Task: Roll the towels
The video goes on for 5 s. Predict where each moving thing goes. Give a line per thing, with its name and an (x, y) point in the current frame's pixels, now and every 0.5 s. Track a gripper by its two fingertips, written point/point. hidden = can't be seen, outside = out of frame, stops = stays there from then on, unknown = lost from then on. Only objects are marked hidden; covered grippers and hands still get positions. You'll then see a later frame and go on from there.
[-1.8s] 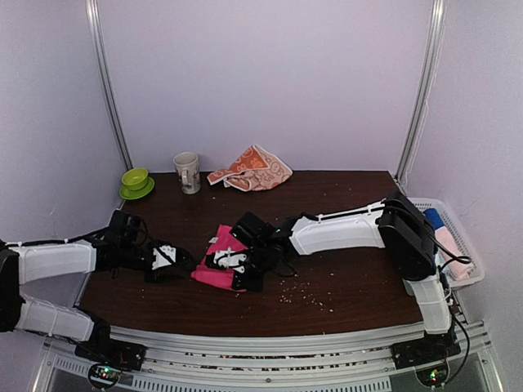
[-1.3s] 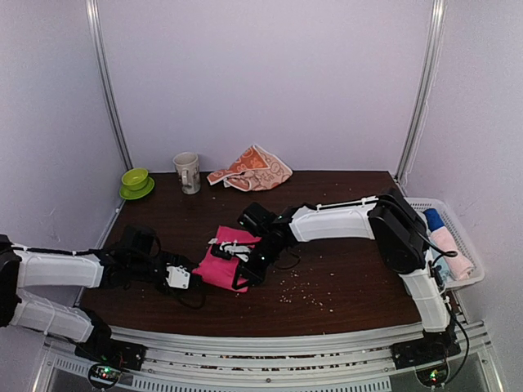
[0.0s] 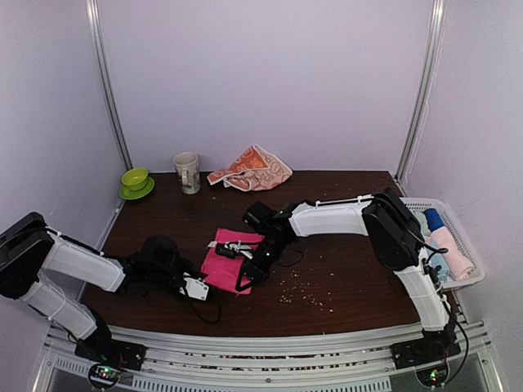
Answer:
robot's left gripper: (206, 276)/(205, 280) (208, 280)/(207, 281) (215, 285)/(214, 286) (215, 284)/(214, 285) (215, 284)/(214, 285) (215, 284)/(214, 285) (213, 281)/(210, 288) (196, 266)/(191, 283) (191, 260)/(189, 283) (202, 272)/(198, 292) (206, 263)/(204, 283)
robot's right gripper: (239, 291)/(240, 289) (244, 290)/(247, 283) (270, 279)/(275, 261) (265, 303)/(266, 280) (252, 292)/(252, 270) (247, 285)/(246, 269) (246, 283)/(246, 277) (243, 284)/(243, 278) (236, 283)/(237, 279) stops

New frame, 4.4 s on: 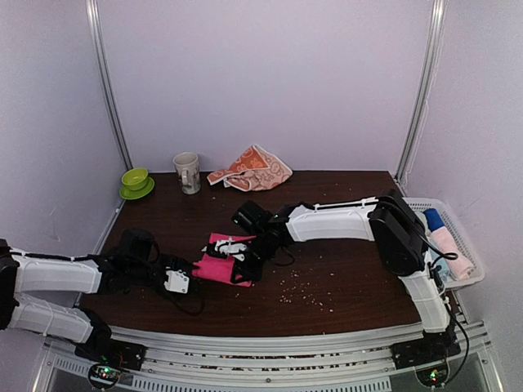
robot's left gripper: (198, 267)/(195, 288) (206, 261)/(204, 282) (206, 267)/(204, 283) (207, 276)/(207, 277) (209, 279)/(208, 281) (214, 280)/(214, 282) (216, 279)/(215, 281) (215, 280)/(215, 281) (215, 280)/(214, 281) (202, 268)/(197, 285) (188, 254)/(189, 277)
robot's right gripper: (233, 283)/(234, 279) (235, 285)/(236, 282) (236, 286)/(237, 284) (237, 289)/(238, 285) (253, 282)/(256, 271) (273, 292)/(276, 270) (260, 301)/(260, 276) (245, 286)/(245, 263) (245, 278)/(245, 271) (241, 279)/(241, 273) (235, 285)/(235, 279)

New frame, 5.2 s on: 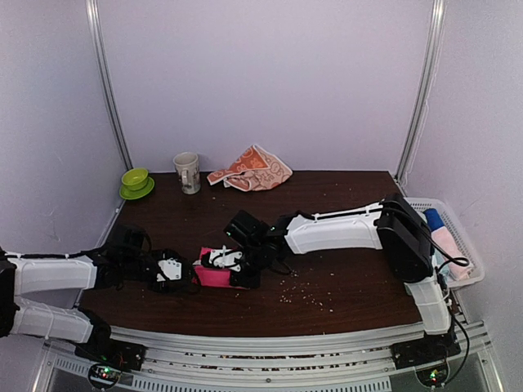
robot's left gripper: (187, 261)/(187, 284) (195, 269)/(193, 292) (198, 264)/(198, 289) (208, 261)/(205, 287) (207, 265)/(205, 283) (208, 272)/(207, 275) (212, 270)/(211, 274) (216, 267)/(215, 270) (216, 268)/(215, 270) (215, 269)/(214, 272) (204, 254)/(198, 271)
robot's right gripper: (232, 286)/(233, 280) (230, 284)/(232, 280) (231, 283)/(232, 279) (231, 283)/(232, 280) (231, 284)/(233, 281) (232, 287)/(235, 279) (262, 279)/(266, 259) (255, 295)/(256, 267) (237, 285)/(238, 260) (238, 271)/(238, 265) (234, 271)/(235, 267)

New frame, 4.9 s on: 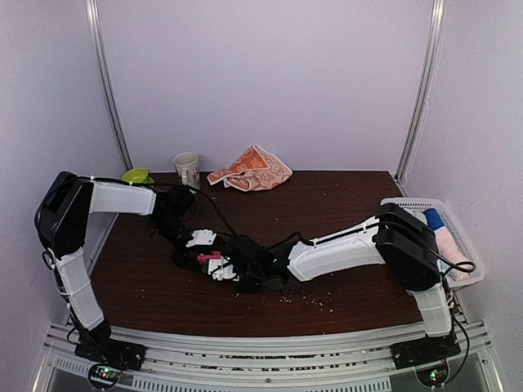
bright pink towel: (225, 262) (215, 267) (213, 268) (213, 265) (214, 262) (216, 261) (218, 260) (220, 260) (220, 259) (218, 260) (227, 250)
robot's left gripper: (209, 256)/(203, 273) (183, 243)/(183, 266) (183, 254)/(182, 278) (201, 263)/(197, 285) (205, 257)/(202, 278) (207, 257)/(205, 272) (211, 259)/(210, 262) (212, 259)/(211, 262) (211, 260)/(210, 263) stops
robot's right gripper: (235, 271)/(236, 266) (224, 275)/(226, 271) (220, 273)/(222, 270) (218, 269)/(220, 268) (218, 268)/(221, 266) (217, 268)/(220, 266) (217, 267)/(224, 262) (228, 265)/(243, 258) (225, 262)/(240, 256) (223, 267)/(233, 264) (227, 266)/(228, 266)

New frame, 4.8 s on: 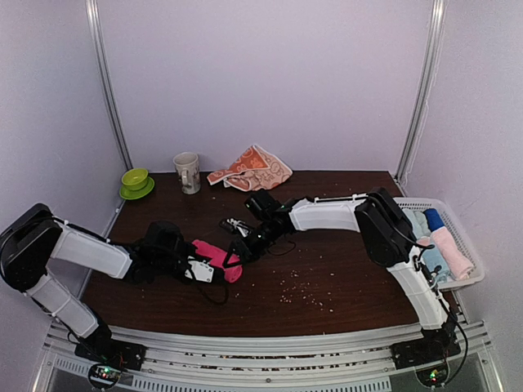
bright pink towel: (217, 261) (248, 229) (306, 193) (389, 189) (399, 208) (402, 217) stops
robot's left gripper: (211, 261)/(210, 264) (196, 229)/(196, 255) (186, 248)/(185, 280) (185, 253)/(184, 287) (184, 253)/(183, 287) (185, 258)/(183, 292) stops
robot's right gripper: (225, 267)/(230, 266) (237, 259)/(239, 259) (322, 193)/(325, 194) (393, 198)/(397, 199) (404, 218)/(408, 218) (406, 225)/(409, 226) (409, 225)/(413, 228) (410, 224)/(422, 231) (417, 210)/(430, 216) (403, 199)/(418, 204) (387, 191)/(401, 192)

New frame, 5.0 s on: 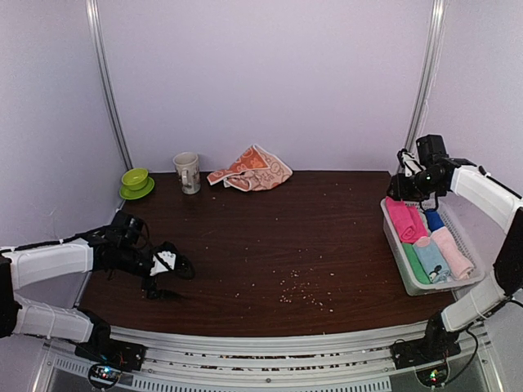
robot's right gripper: (387, 193)/(400, 194) (381, 209)/(393, 211) (389, 213)/(403, 213) (400, 219)/(415, 218) (407, 224)/(422, 222) (408, 227)/(418, 225) (408, 226)/(414, 224) (405, 228)/(410, 227) (400, 231)/(410, 228) (397, 229)/(416, 225) (401, 214)/(429, 207)

